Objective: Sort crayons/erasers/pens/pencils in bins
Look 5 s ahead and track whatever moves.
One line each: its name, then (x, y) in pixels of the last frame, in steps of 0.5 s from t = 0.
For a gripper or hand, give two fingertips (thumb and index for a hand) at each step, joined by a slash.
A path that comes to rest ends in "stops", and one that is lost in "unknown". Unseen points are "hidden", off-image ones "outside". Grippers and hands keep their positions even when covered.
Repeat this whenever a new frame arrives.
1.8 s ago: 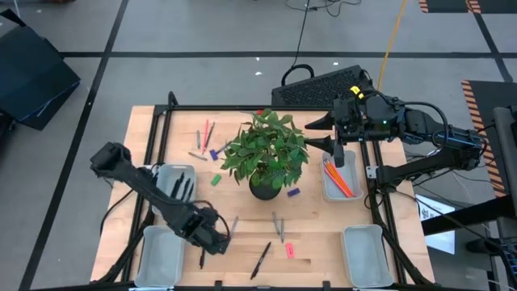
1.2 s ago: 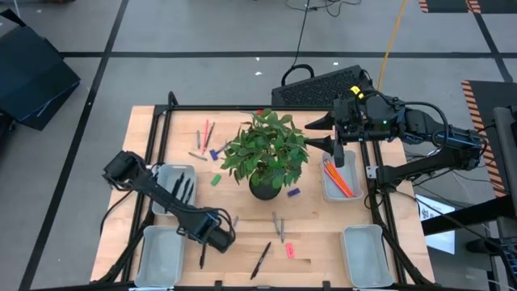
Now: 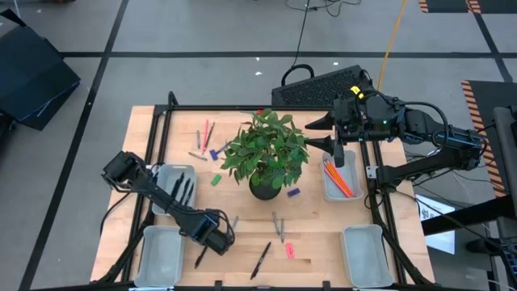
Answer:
black pen: (204, 251) (204, 251) (204, 251) (204, 251) (204, 251) (197, 236) (178, 200) (169, 186) (173, 196) stops
robot's left gripper: (207, 239)/(213, 242) (207, 240)/(212, 243) (209, 230)/(214, 234) (206, 235)/(212, 238) (209, 237)/(212, 238) (217, 231)/(218, 231) (189, 177)/(191, 177) (170, 173)/(171, 173) (169, 177)/(176, 178) (189, 171)/(197, 176) (212, 154)/(218, 162)

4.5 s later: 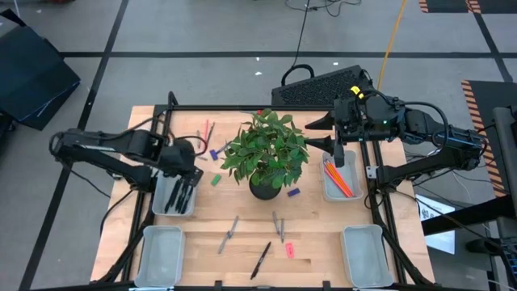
black camera: hidden hidden hidden hidden (246, 286) (249, 284) (247, 283) (242, 280) (239, 277) stops
human hand: outside outside outside outside outside (218, 289)/(231, 287) (217, 287)/(230, 283) (218, 280)/(232, 270) (216, 277)/(233, 266) (212, 277)/(230, 265) (210, 277)/(228, 264)
robot's left gripper: (189, 171)/(197, 176) (212, 154)/(218, 162) (239, 142)/(240, 151) (254, 133)/(253, 142) (261, 135)/(260, 143) (262, 132)/(262, 137) (258, 135)/(257, 141) (261, 133)/(258, 138) (263, 131)/(263, 131) (259, 130)/(259, 130) (255, 136)/(255, 136)

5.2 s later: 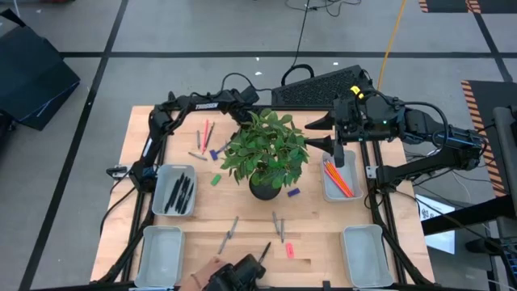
black camera: (236, 277) (233, 277) (216, 282) hidden hidden hidden hidden (174, 279) hidden hidden hidden
robot's left gripper: (255, 135)/(255, 135) (254, 137)/(254, 137) (248, 117)/(248, 117) (220, 108)/(220, 109) (206, 125)/(206, 125) (202, 114)/(202, 114) (197, 123)/(204, 125) (196, 123)/(203, 124) (192, 132)/(199, 133) (200, 138)/(207, 138) (197, 140)/(204, 138)

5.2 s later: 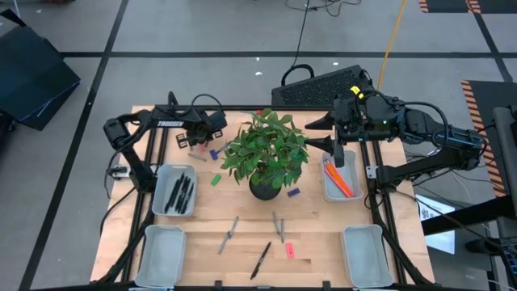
robot's left gripper: (196, 140)/(203, 138) (178, 148)/(185, 146) (175, 147)/(182, 144) (182, 145)/(187, 144) (184, 149)/(185, 149) (193, 156)/(194, 155) (194, 172)/(194, 173) (164, 246)/(165, 246) (156, 257)/(157, 258) (162, 251)/(163, 252) (162, 249)/(168, 253)

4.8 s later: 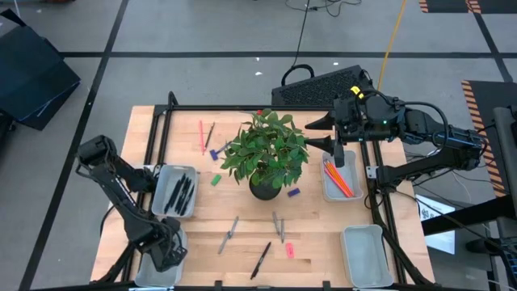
gray crayon: (224, 242) (224, 242) (224, 242) hidden hidden hidden (224, 242) (224, 242) (220, 242) (215, 245) (213, 247)
robot's left gripper: (163, 250)/(166, 251) (162, 255)/(169, 260) (180, 245)/(183, 253) (201, 237)/(200, 247) (219, 236)/(222, 245) (230, 218)/(236, 225) (234, 217)/(240, 223) (233, 219)/(240, 224) (233, 221)/(234, 222) (236, 215)/(236, 216) (236, 208)/(237, 209)

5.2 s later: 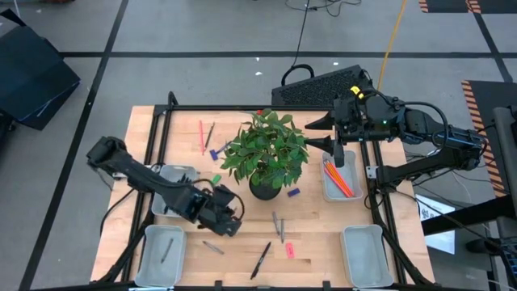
robot's left gripper: (233, 212)/(233, 213) (185, 256)/(185, 256) (162, 243)/(163, 243) (163, 243)/(164, 243) (167, 247)/(169, 248) (168, 250)/(170, 251) (165, 250)/(170, 253) (174, 236)/(178, 240) (199, 231)/(202, 238) (214, 219)/(216, 230) (217, 227)/(220, 238)

